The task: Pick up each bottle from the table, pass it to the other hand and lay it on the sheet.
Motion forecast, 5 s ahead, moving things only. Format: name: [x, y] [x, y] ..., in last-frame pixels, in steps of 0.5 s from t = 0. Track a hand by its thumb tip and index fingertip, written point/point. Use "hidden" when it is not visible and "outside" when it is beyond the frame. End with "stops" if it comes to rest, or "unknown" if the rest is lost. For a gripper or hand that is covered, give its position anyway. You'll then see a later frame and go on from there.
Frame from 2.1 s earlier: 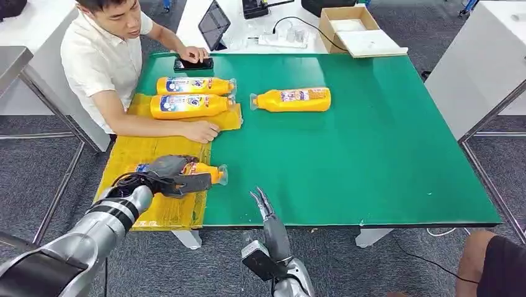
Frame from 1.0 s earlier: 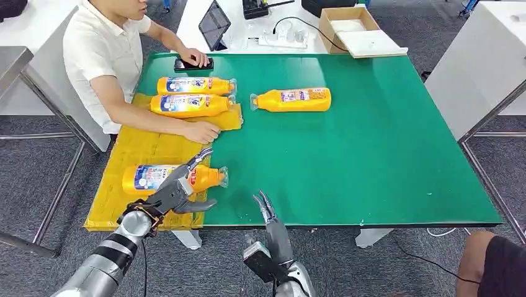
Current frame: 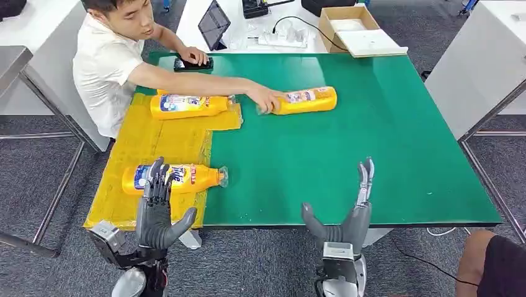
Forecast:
orange detergent bottle: [174, 178] [175, 162] [175, 145] [178, 128] [181, 124] stops
orange detergent bottle: [298, 101] [300, 130] [301, 159] [302, 182] [302, 182] [302, 182] [302, 179] [302, 174] [300, 173] [288, 165] [261, 165]
left robot hand: [194, 209]/[162, 157] [199, 207]/[164, 154] [204, 204]/[165, 151] [210, 201]/[169, 148] [214, 202]/[176, 149] [215, 202]/[178, 149] [216, 200]/[180, 148] [217, 198]/[182, 147] [218, 199]/[184, 149] [204, 192]/[170, 151] [207, 196]/[170, 155]
right robot hand: [305, 204]/[361, 162] [311, 204]/[352, 162] [317, 204]/[343, 161] [319, 206]/[330, 163] [315, 210]/[319, 168] [321, 204]/[319, 163] [321, 197]/[322, 160] [321, 191]/[325, 158] [324, 191]/[326, 160] [315, 189]/[316, 156] [287, 193]/[289, 157]
human hand on the left: [284, 94]/[279, 107] [256, 103]/[253, 119] [228, 113]/[227, 130] [207, 119]/[208, 135] [192, 148]/[193, 156] [188, 153]/[194, 157] stops

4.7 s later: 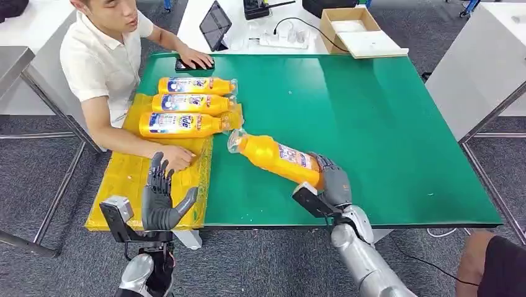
orange detergent bottle: [280, 159] [249, 168] [217, 178] [198, 184] [188, 184] [189, 182] [194, 179] [200, 176] [163, 186] [141, 189] [138, 187]
left robot hand: [196, 188]/[160, 152] [214, 201]/[177, 157] [232, 214]/[194, 163] [234, 212]/[203, 155] [229, 207]/[205, 153] [221, 204]/[201, 155] [213, 201]/[195, 156] [205, 198]/[188, 158] [154, 205]/[158, 169] [127, 207]/[141, 171] [131, 207]/[148, 166]
right robot hand: [309, 186]/[310, 153] [273, 197]/[276, 159] [237, 208]/[242, 166] [225, 213]/[220, 170] [222, 216]/[210, 171] [221, 222]/[215, 173] [220, 229]/[225, 177] [219, 235]/[236, 180] [276, 226]/[290, 176] [293, 221]/[303, 174] [285, 220]/[291, 175]
human hand on the left: [188, 152]/[196, 156] [186, 151]/[194, 156] [184, 151]/[193, 156] [136, 113]/[144, 122] [126, 96]/[131, 104] [137, 97]/[141, 103] [141, 98]/[146, 104] [145, 99]/[150, 105] [142, 97]/[146, 102] [139, 79]/[143, 84] [164, 42]/[169, 47]
human hand on the right: [195, 67]/[205, 67] [195, 67]/[208, 67] [196, 66]/[211, 66] [186, 43]/[198, 30] [193, 22]/[206, 20] [199, 23]/[213, 33] [197, 37]/[207, 43] [195, 52]/[201, 54] [154, 63]/[161, 62] [137, 67]/[142, 68] outside

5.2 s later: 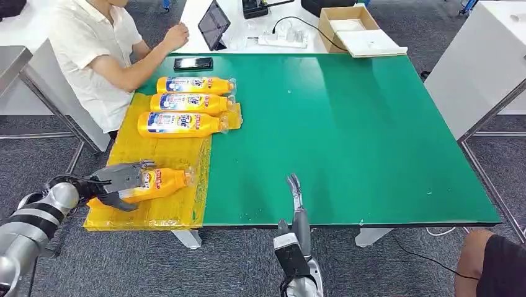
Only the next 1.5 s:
left robot hand: [136, 208]/[155, 163] [137, 208]/[157, 165] [162, 201]/[174, 153] [182, 198]/[187, 145]
human hand on the left: [182, 25]/[187, 30] [216, 27]/[223, 25] [219, 34]/[221, 31] [216, 35]/[218, 31]

